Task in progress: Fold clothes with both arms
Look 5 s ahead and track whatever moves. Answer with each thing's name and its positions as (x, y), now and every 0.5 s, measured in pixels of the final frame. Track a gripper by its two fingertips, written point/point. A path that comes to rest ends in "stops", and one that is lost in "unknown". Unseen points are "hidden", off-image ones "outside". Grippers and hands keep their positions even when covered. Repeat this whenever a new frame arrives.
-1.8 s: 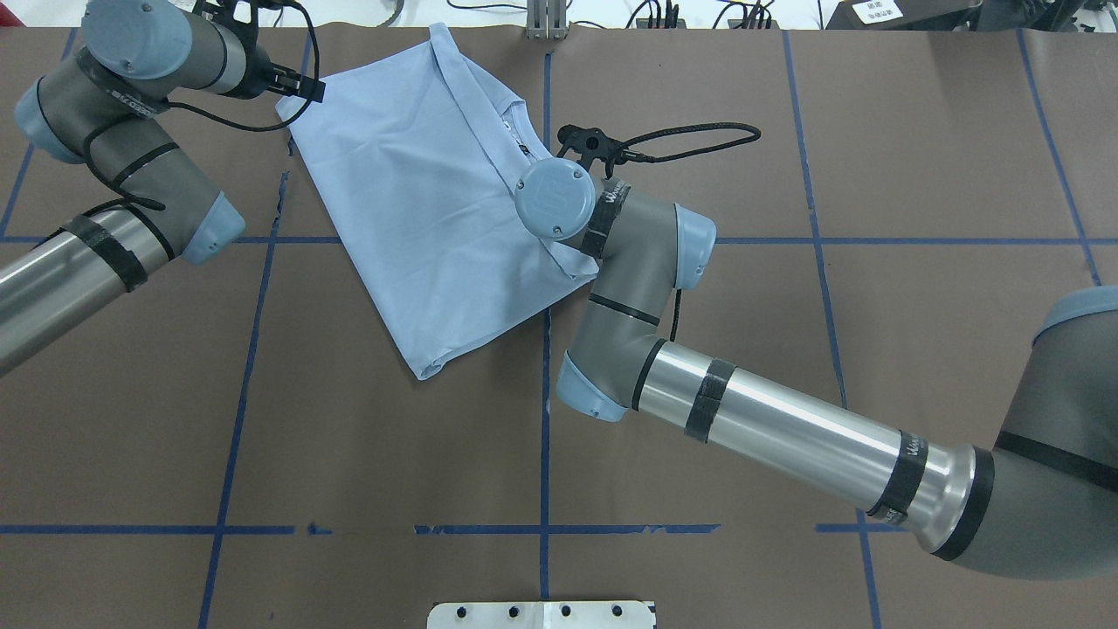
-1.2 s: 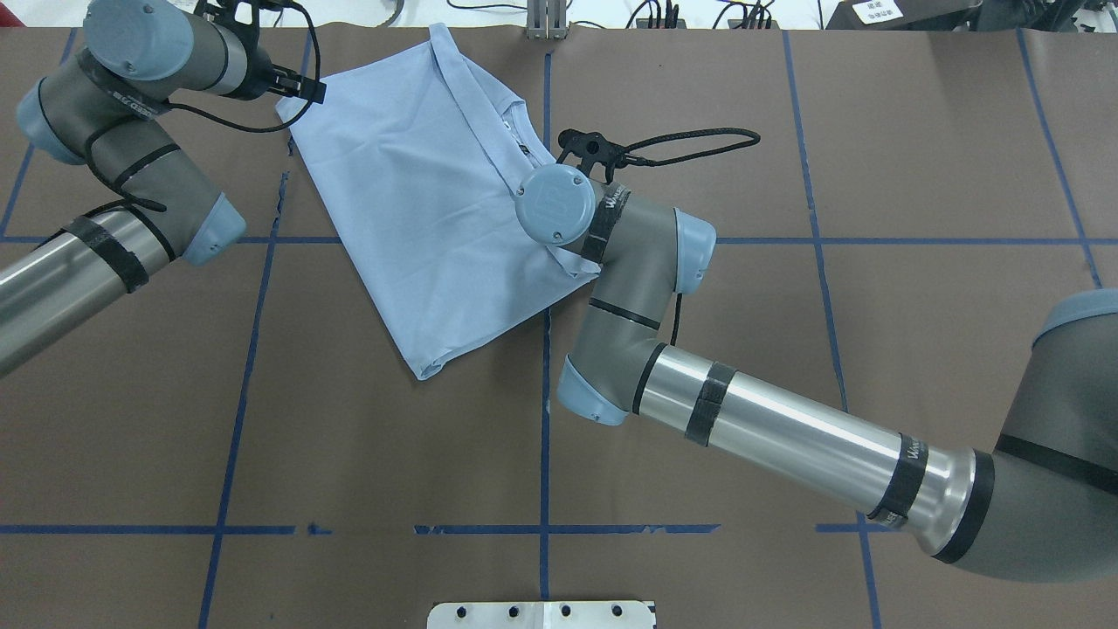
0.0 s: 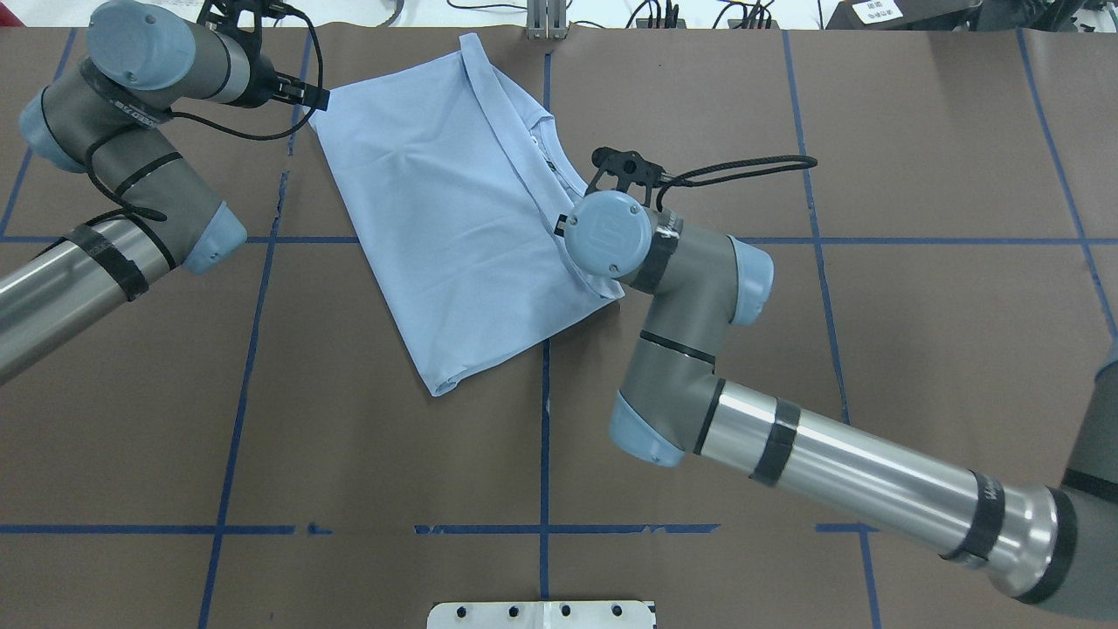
light blue shirt: (466, 213) (502, 254) (530, 288) (543, 301) (548, 306) (548, 306) (548, 306) (548, 306) (549, 306) (556, 311) (562, 314)
robot's left gripper: (263, 81)/(321, 100) (267, 84)/(325, 102) (267, 87)/(325, 106) (282, 100)/(340, 116) (322, 152)/(378, 163) (319, 200)/(374, 203) stops
robot's right gripper: (600, 241)/(602, 242) (627, 312)/(629, 313) (649, 380)/(651, 380) (662, 390)/(672, 392) (633, 408)/(690, 410) (619, 452)/(684, 438) (636, 454)/(663, 444) (642, 450)/(651, 447) (651, 435)/(652, 435) (707, 437)/(708, 437) (706, 451)/(715, 451)

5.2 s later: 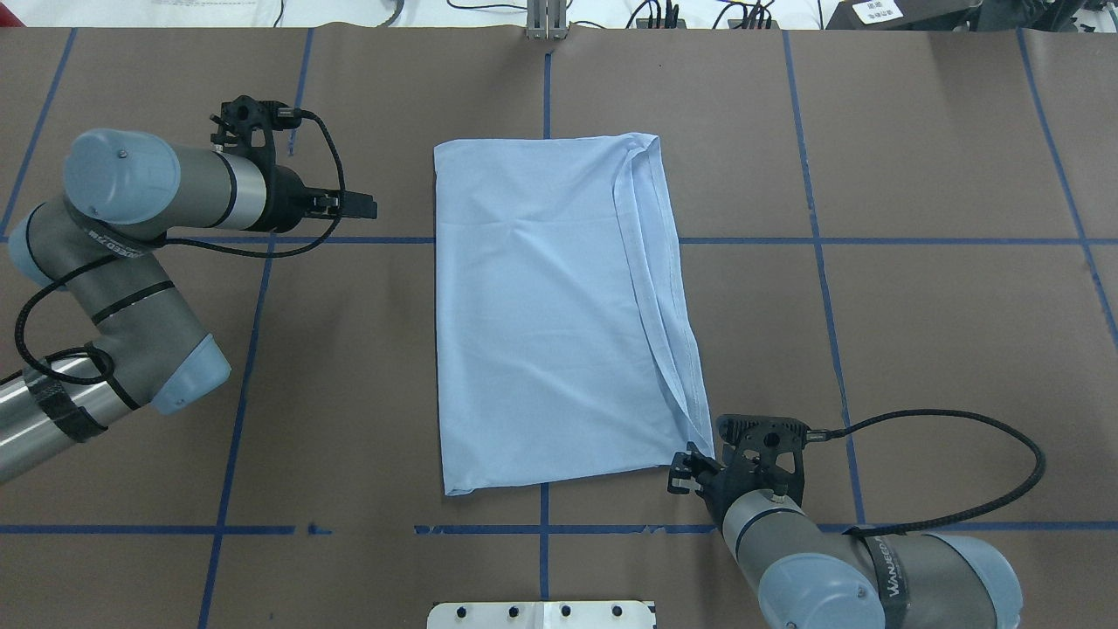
robot's right gripper: (695, 448)/(721, 449) (658, 396)/(724, 395) (662, 404)/(727, 394) (675, 397)/(739, 385) (691, 389)/(756, 377) (716, 381)/(781, 369) (713, 339)/(781, 331) (666, 292)/(733, 286) (651, 289)/(714, 283) (650, 295)/(712, 287) (640, 296)/(702, 287)

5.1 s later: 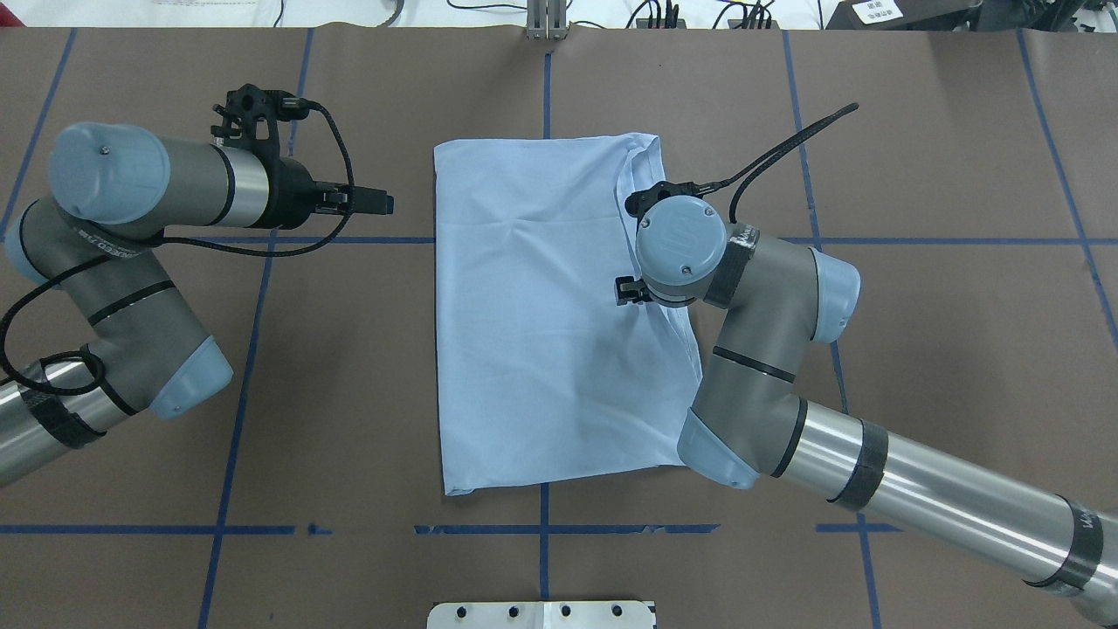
robot's left gripper: (335, 201)/(390, 205) (336, 200)/(391, 205) (339, 198)/(395, 203) (342, 197)/(398, 202) (341, 266)/(400, 268) (381, 390)/(445, 383) (412, 489)/(477, 473) (432, 501)/(483, 487) (433, 466)/(479, 453) (446, 455)/(492, 443) (448, 454)/(495, 443)
robot's right gripper: (643, 297)/(704, 287) (656, 298)/(717, 285) (697, 274)/(758, 257) (713, 243)/(776, 231) (706, 243)/(772, 251) (697, 290)/(761, 320) (707, 349)/(759, 388) (715, 359)/(765, 399) stops

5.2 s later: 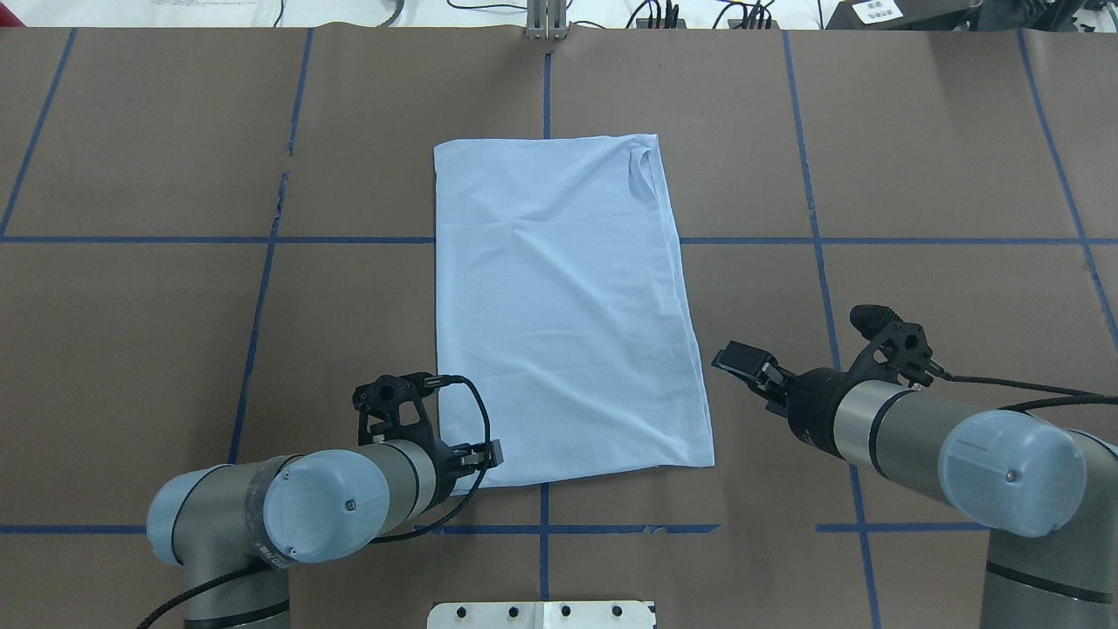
robot's left gripper: (442, 460)/(490, 450) (435, 472)/(484, 462) (438, 474)/(487, 464) (441, 478)/(489, 469) (444, 480)/(488, 472) (450, 479)/(483, 473) (467, 476)/(472, 475) (473, 474)/(477, 473) stops
robot's right gripper: (718, 359)/(768, 399) (718, 360)/(768, 400) (719, 359)/(769, 399) (720, 358)/(770, 397) (720, 358)/(770, 397) (720, 358)/(770, 397) (720, 359)/(770, 398) (704, 375)/(753, 417) (662, 431)/(708, 479) (641, 448)/(687, 495) (639, 416)/(682, 461)

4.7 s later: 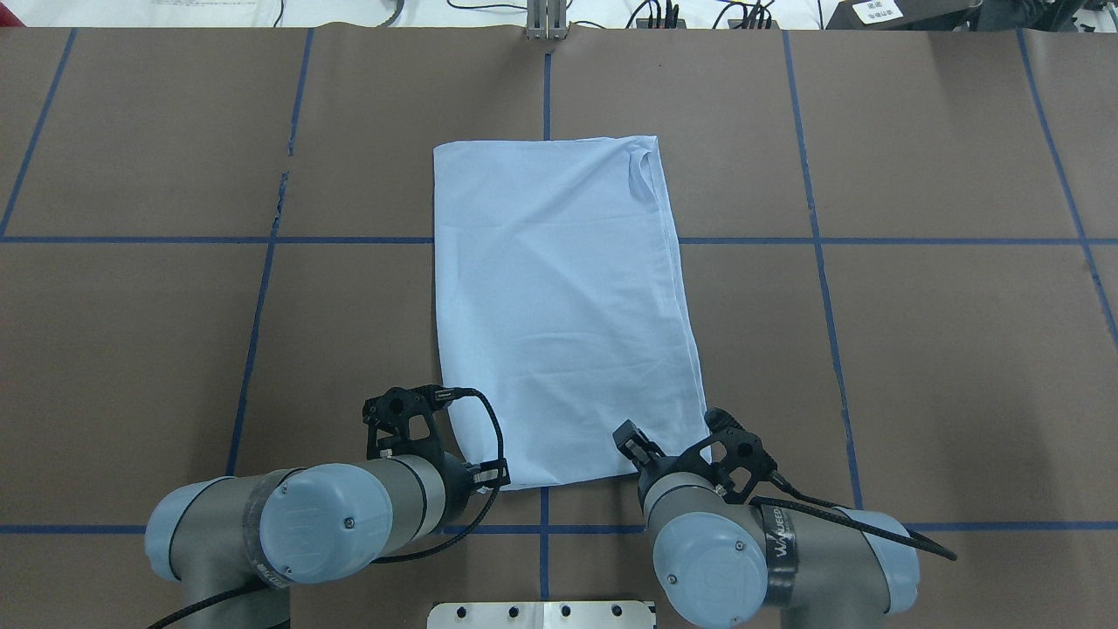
light blue shirt: (562, 314) (562, 314) (562, 314) (562, 314) (562, 314) (562, 314) (562, 314) (561, 349) (563, 410) (565, 400) (562, 387)
robot's left gripper: (480, 473)/(484, 472) (480, 473)/(485, 472) (480, 473)/(485, 473) (481, 473)/(485, 472) (482, 473)/(486, 472) (482, 473)/(487, 472) (484, 472)/(488, 471) (464, 484)/(469, 483) (424, 511)/(430, 510) (442, 472)/(448, 471) (459, 397)/(464, 396)
robot's right gripper: (637, 437)/(682, 483) (639, 413)/(682, 459) (631, 420)/(674, 466) (633, 422)/(669, 462) (634, 414)/(664, 455) (643, 407)/(659, 431) (647, 407)/(649, 410) (646, 429)/(648, 433) (672, 480)/(674, 484) (670, 459)/(672, 462) (643, 397)/(645, 400)

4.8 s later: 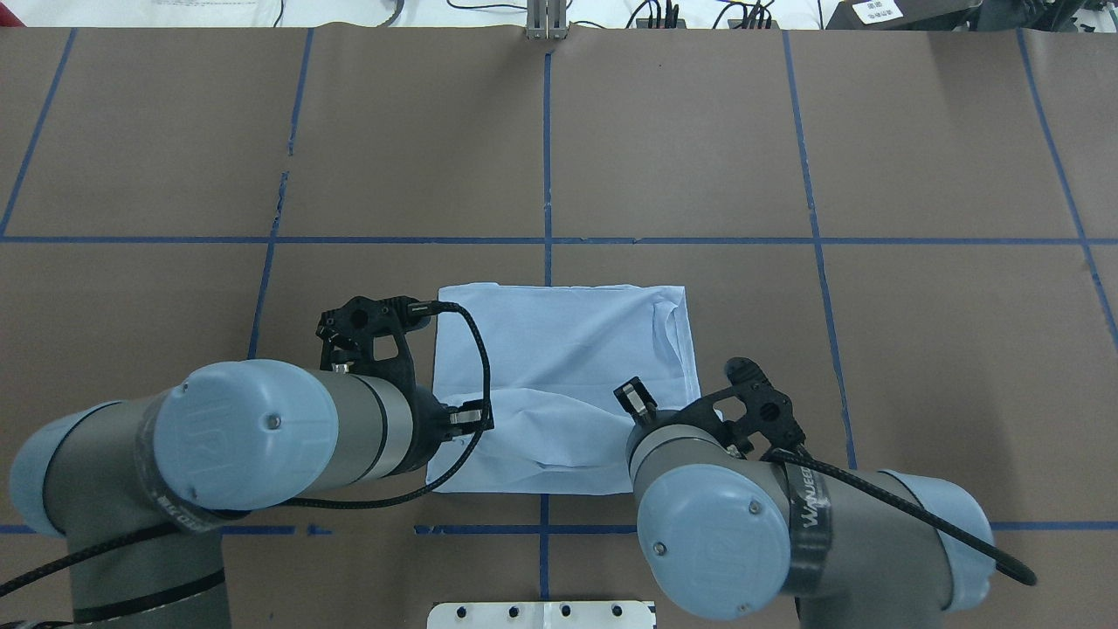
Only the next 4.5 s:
light blue shirt: (562, 390) (561, 382) (561, 379) (561, 377) (561, 377) (561, 377) (561, 377) (562, 375) (571, 353) (579, 330)
robot's left gripper: (458, 424)/(463, 423) (465, 357)/(470, 357) (467, 335)/(472, 334) (465, 336)/(469, 335) (462, 335)/(466, 335) (417, 292)/(465, 291) (394, 269)/(462, 272) (394, 268)/(462, 271) (392, 270)/(460, 273) (395, 278)/(464, 278)
robot's right gripper: (653, 419)/(655, 422) (642, 366)/(644, 369) (638, 342)/(640, 345) (622, 324)/(623, 326) (619, 306)/(638, 326) (596, 303)/(650, 340) (563, 382)/(629, 393) (576, 355)/(640, 356) (604, 272)/(665, 273) (624, 204)/(683, 206)

